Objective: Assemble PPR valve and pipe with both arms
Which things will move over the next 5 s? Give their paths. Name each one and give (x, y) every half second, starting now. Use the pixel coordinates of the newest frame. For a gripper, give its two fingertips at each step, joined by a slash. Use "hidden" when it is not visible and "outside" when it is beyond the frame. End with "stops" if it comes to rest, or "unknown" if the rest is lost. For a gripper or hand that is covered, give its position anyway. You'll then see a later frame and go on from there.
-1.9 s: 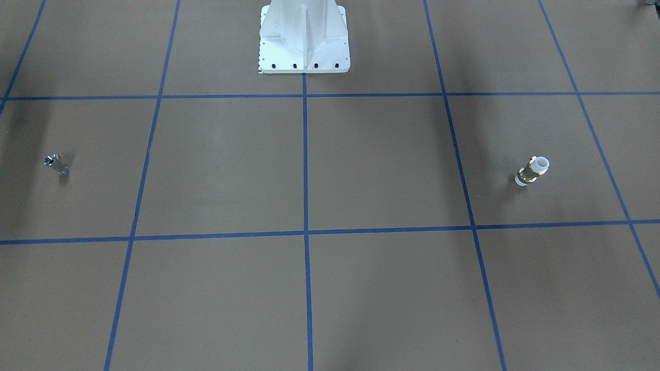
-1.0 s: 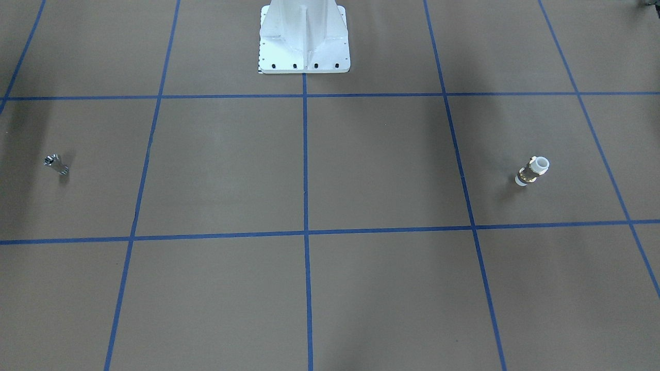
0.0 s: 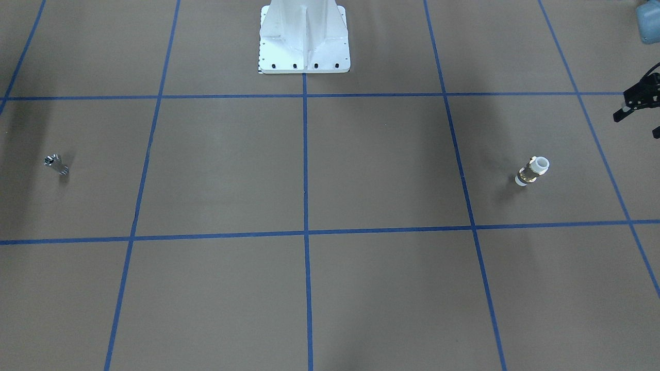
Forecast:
white and brass PPR valve: (532, 171) (532, 171) (532, 171) (532, 171) (532, 171) (532, 171) (533, 172) (531, 169) (469, 168) (396, 167) (323, 165)
robot's left gripper: (653, 136)/(616, 121) (599, 151)/(561, 142) (560, 154)/(524, 147) (554, 162)/(518, 156) (553, 169)/(517, 163) (551, 170)/(518, 165) (543, 170)/(525, 167) (542, 168)/(525, 165) (519, 161)/(501, 158) (421, 151)/(403, 150) (332, 156)/(315, 158)

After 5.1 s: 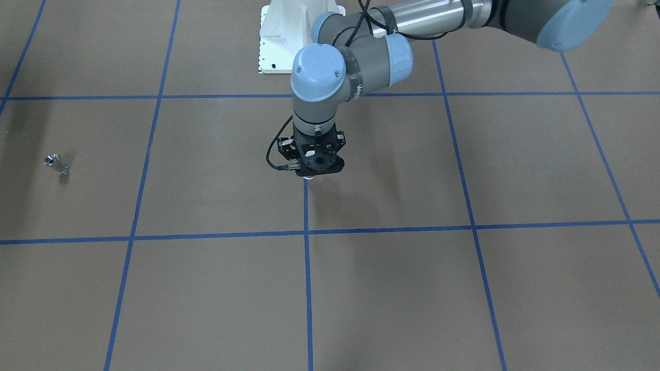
robot's left gripper: (322, 159)/(304, 160) (308, 163)/(291, 165) (314, 165)/(297, 167) (317, 166)/(297, 169) (328, 160)/(291, 164) (392, 134)/(353, 128) (479, 124)/(440, 111) (543, 124)/(505, 105) stops
robot's right gripper: outside outside outside outside outside outside outside (21, 166)/outside (51, 166)/(10, 168) (63, 163)/(24, 164) (67, 162)/(34, 163)

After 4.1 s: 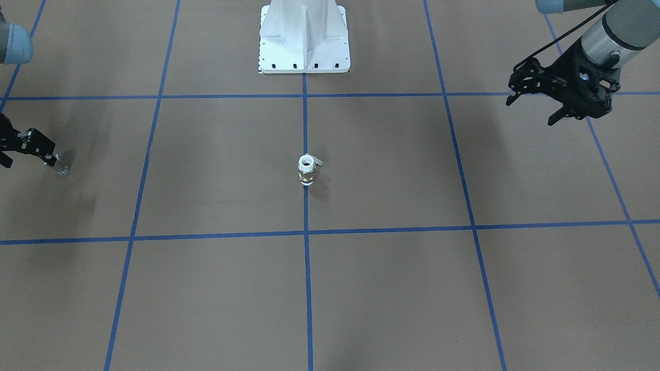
small metal pipe fitting: (57, 164) (57, 164) (57, 164) (58, 164) (60, 164) (68, 166) (112, 165) (189, 161) (266, 158) (303, 155) (307, 156)
robot's left gripper: (547, 122)/(509, 104) (547, 123)/(509, 104) (547, 123)/(509, 105) (547, 124)/(509, 105) (547, 124)/(509, 105) (555, 125)/(516, 107) (618, 142)/(577, 121) (637, 147)/(595, 126) stops
robot's right gripper: (53, 165)/(13, 166) (65, 162)/(26, 163) (68, 162)/(36, 163) (67, 163)/(38, 163) (62, 164)/(50, 164) (71, 165)/(59, 165) (104, 163)/(91, 162) (204, 151)/(192, 148) (272, 158)/(261, 152) (311, 156)/(301, 150) (312, 156)/(302, 150)

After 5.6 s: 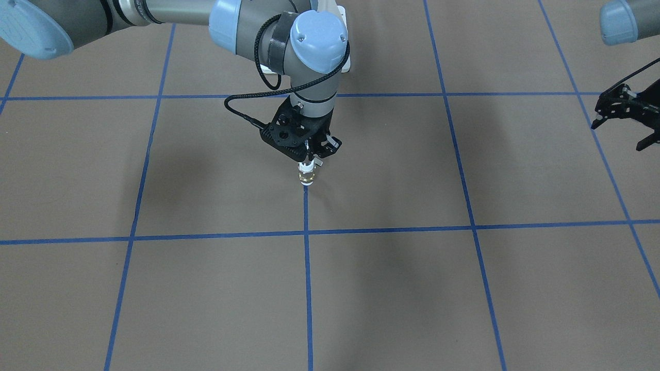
robot's left gripper: (637, 147)/(595, 127) (637, 147)/(595, 127) (637, 147)/(595, 127) (637, 147)/(595, 127) (637, 147)/(595, 127) (637, 147)/(595, 127) (639, 146)/(597, 128) outside/(651, 129) outside outside outside
robot's right gripper: (312, 158)/(302, 152) (312, 158)/(302, 152) (312, 158)/(302, 152) (311, 158)/(300, 152) (310, 160)/(300, 154) (319, 166)/(290, 151) (319, 169)/(283, 152) (251, 183)/(210, 169) (125, 190)/(78, 180) (12, 189)/outside outside

